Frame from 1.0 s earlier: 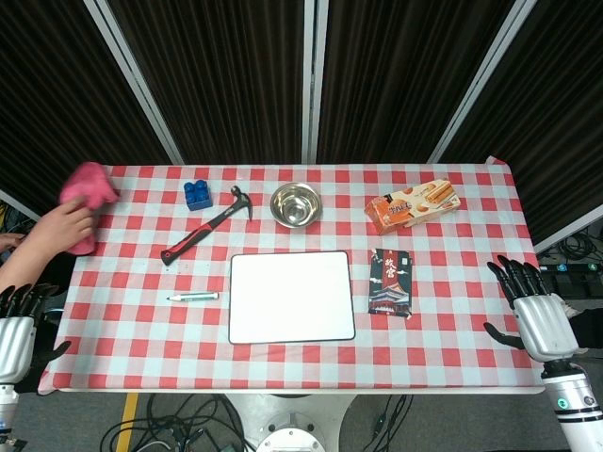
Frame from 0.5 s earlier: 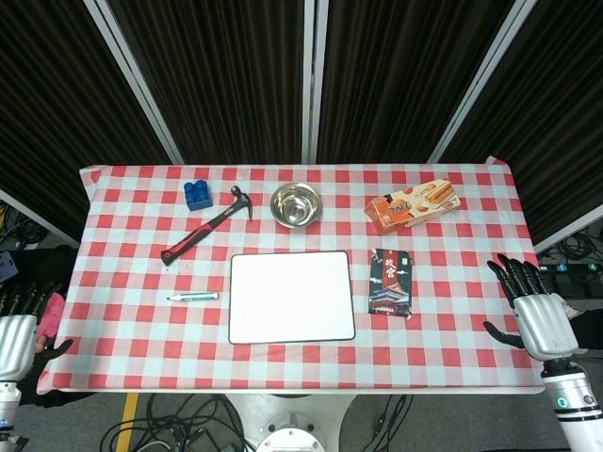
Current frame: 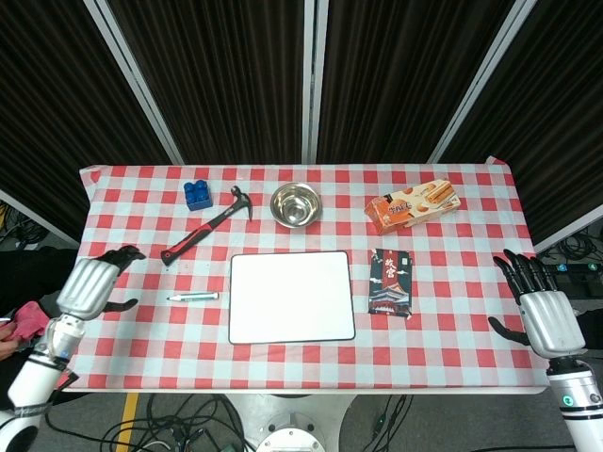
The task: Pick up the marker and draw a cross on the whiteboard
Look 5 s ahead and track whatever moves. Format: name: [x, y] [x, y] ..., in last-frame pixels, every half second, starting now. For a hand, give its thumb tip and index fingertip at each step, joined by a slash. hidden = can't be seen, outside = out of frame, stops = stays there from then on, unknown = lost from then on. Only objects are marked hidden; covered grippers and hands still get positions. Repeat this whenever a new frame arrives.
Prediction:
white and green marker: [193, 297] [193, 297] [193, 297] [193, 297] [193, 297] [193, 297] [195, 297] [221, 292] [246, 287] [257, 288] [282, 289]
pink cloth: [27, 322] [23, 347] hidden [32, 441] [33, 441] [42, 446] [43, 448] [41, 449] hidden hidden hidden
left robot hand: [137, 301]/[144, 257] [189, 298]/[196, 278] [206, 307]/[212, 291] [204, 305]/[207, 291] [205, 302]/[208, 290] [203, 302]/[206, 291] [204, 301]/[205, 290] [229, 296]/[228, 283] [254, 290]/[252, 278] [265, 291]/[264, 280] [291, 293]/[289, 281]
right robot hand: [489, 318]/[494, 257] [495, 319]/[501, 259] [497, 322]/[503, 262] [498, 324]/[505, 264] [498, 324]/[505, 264] [498, 325]/[505, 264] [498, 325]/[505, 264] [498, 325]/[504, 264] [497, 326]/[502, 266] [495, 327]/[500, 266] [499, 326]/[505, 265]
human hand: [15, 324]/[21, 340] [10, 347]/[11, 366] outside outside outside outside outside outside outside outside outside

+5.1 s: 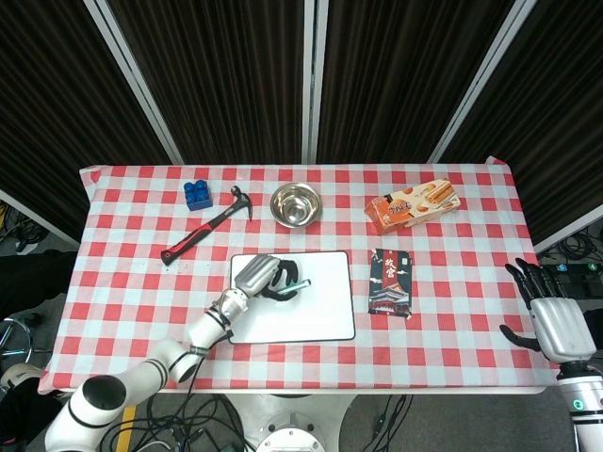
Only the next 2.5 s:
white and green marker: [287, 289] [278, 281] [269, 279] [274, 299] [263, 279] [206, 273]
left robot hand: [296, 293]/[294, 282] [287, 283]/[285, 272] [279, 281]/[276, 270] [284, 300]/[281, 290] [271, 282]/[269, 271] [211, 279]/[215, 267]

